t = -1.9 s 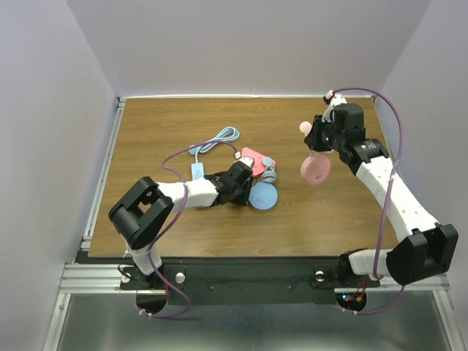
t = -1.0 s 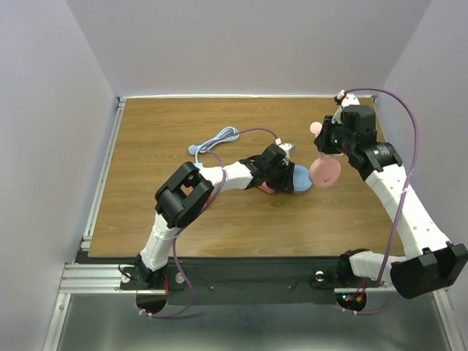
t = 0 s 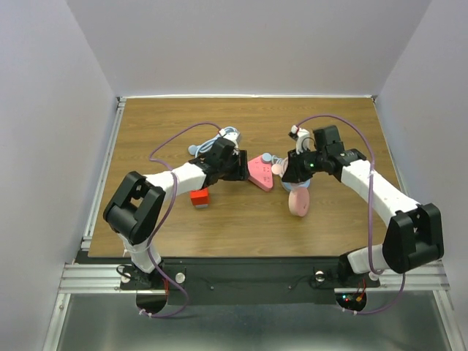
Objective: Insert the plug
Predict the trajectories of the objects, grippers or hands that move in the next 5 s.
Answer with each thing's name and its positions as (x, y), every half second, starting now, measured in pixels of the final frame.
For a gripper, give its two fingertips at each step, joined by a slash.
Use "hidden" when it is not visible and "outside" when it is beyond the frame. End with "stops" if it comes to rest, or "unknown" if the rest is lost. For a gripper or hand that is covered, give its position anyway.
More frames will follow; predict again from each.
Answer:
pink round socket with cord and plug: (297, 197) (300, 204) (300, 202) (299, 195) (299, 191) (295, 180) (296, 185) (296, 186) (297, 192) (293, 192) (288, 189)
pink triangular power strip: (262, 172) (263, 170) (262, 167) (263, 164) (263, 164) (263, 163) (263, 162) (263, 161) (263, 158) (255, 156) (253, 156)
robot's left gripper: (236, 175)/(250, 175) (238, 176)/(251, 176) (238, 174)/(251, 174) (247, 170)/(260, 169) (248, 172)/(261, 170) (246, 171)/(259, 165) (248, 166)/(259, 159) (252, 168)/(262, 160) (254, 160)/(259, 156) (244, 158)/(249, 155) (242, 159)/(248, 156)
robot's right gripper: (281, 179)/(283, 178) (273, 190)/(275, 188) (274, 187)/(275, 185) (274, 179)/(276, 178) (275, 176)/(277, 175) (279, 165)/(281, 163) (280, 171)/(282, 169) (280, 171)/(282, 170) (277, 177)/(279, 175) (269, 180)/(271, 178) (263, 174)/(264, 173)

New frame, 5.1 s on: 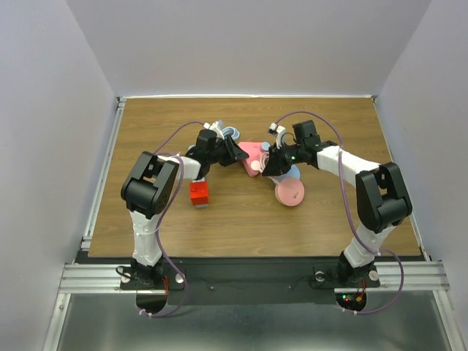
pink round socket with cord and plug: (287, 188) (274, 189) (273, 195) (282, 196) (282, 194) (282, 193) (281, 193) (281, 192) stops
robot's right gripper: (262, 173)/(263, 172) (250, 174)/(251, 173) (249, 181)/(250, 179) (258, 180)/(259, 179) (262, 174)/(263, 173) (263, 172)/(264, 171) stops

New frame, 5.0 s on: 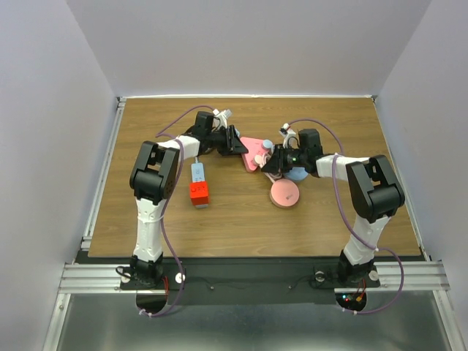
pink round socket with cord and plug: (280, 188) (280, 186) (281, 186) (282, 186) (282, 183) (282, 179) (281, 179) (281, 179) (280, 179) (282, 177) (282, 174)
blue round socket with cord: (292, 165) (292, 162) (291, 161) (291, 160) (291, 160) (291, 159) (291, 159) (291, 159) (291, 159) (291, 156) (290, 153)
robot's left gripper: (241, 154)/(246, 152) (239, 155)/(244, 154) (239, 154)/(244, 153) (240, 150)/(246, 149) (240, 149)/(245, 150) (240, 149)/(245, 150) (240, 149)/(245, 150) (241, 148)/(244, 149) (241, 148)/(244, 149) (237, 151)/(237, 151) (234, 151)/(234, 151)
robot's right gripper: (264, 169)/(266, 169) (265, 167)/(267, 167) (264, 167)/(266, 166) (266, 166)/(268, 165) (267, 159)/(269, 158) (262, 160)/(264, 159) (260, 161)/(262, 160) (259, 162)/(261, 161) (260, 161)/(262, 160) stops

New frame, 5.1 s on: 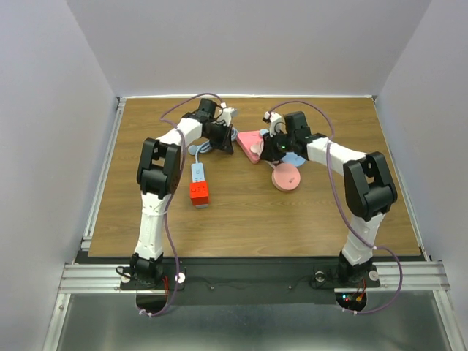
pink round socket with cord and plug: (282, 173) (277, 159) (281, 164) (284, 169) (287, 173) (291, 188) (284, 197) (267, 208) (259, 210) (254, 211) (253, 212)
blue round socket with cord: (290, 152) (290, 152) (290, 152) (290, 152) (292, 152) (302, 150) stops
pink triangular power strip: (252, 144) (252, 145) (252, 145) (252, 145) (255, 146) (268, 154) (272, 154) stops
light blue power strip with red cube: (203, 174) (203, 174) (203, 174) (204, 174) (211, 175) (226, 181) stops
robot's left gripper: (233, 152)/(233, 152) (203, 115)/(222, 116) (184, 156)/(203, 155) (194, 160)/(201, 159) (222, 162)/(222, 162) (244, 171)/(244, 171) (241, 164)/(260, 173) (203, 162)/(227, 162) (190, 189)/(214, 184) (192, 193)/(214, 187) (196, 192)/(214, 186)
robot's right gripper: (260, 157)/(262, 156) (262, 141)/(264, 140) (268, 143)/(270, 142) (271, 150)/(273, 149) (274, 155)/(276, 153) (280, 170)/(282, 168) (268, 183)/(270, 181) (252, 190)/(254, 188) (239, 190)/(241, 189) (230, 191)/(232, 190) (229, 193)/(232, 192)

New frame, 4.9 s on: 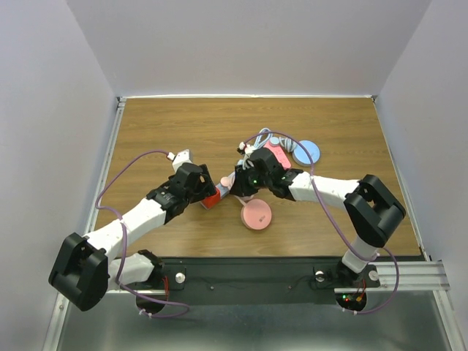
robot's left gripper: (195, 192)/(214, 186) (197, 191)/(213, 186) (197, 191)/(212, 186) (197, 191)/(213, 186) (197, 191)/(213, 187) (197, 190)/(213, 186) (197, 190)/(214, 186) (198, 190)/(215, 186) (204, 177)/(223, 175) (213, 175)/(224, 175) (214, 176)/(223, 177)

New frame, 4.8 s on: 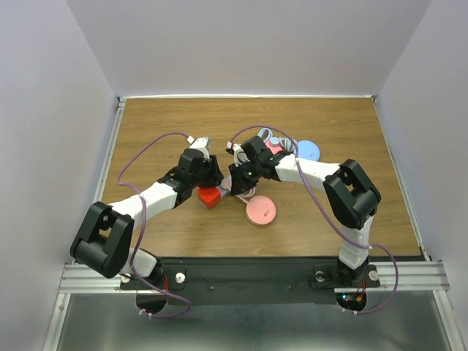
robot's left gripper: (214, 176)/(223, 176) (215, 176)/(222, 176) (218, 177)/(222, 178) (218, 175)/(221, 175) (224, 176)/(227, 177) (230, 175)/(230, 175) (229, 175)/(229, 175) (228, 175)/(228, 175) (222, 162)/(227, 162) (217, 159)/(222, 159) (217, 162)/(222, 161)
robot's right gripper: (232, 192)/(234, 191) (232, 192)/(234, 191) (233, 192)/(235, 191) (232, 192)/(235, 191) (232, 192)/(234, 192) (232, 191)/(234, 190) (228, 174)/(243, 169) (230, 177)/(244, 173) (227, 178)/(241, 175) (224, 182)/(238, 180) (223, 182)/(233, 180)

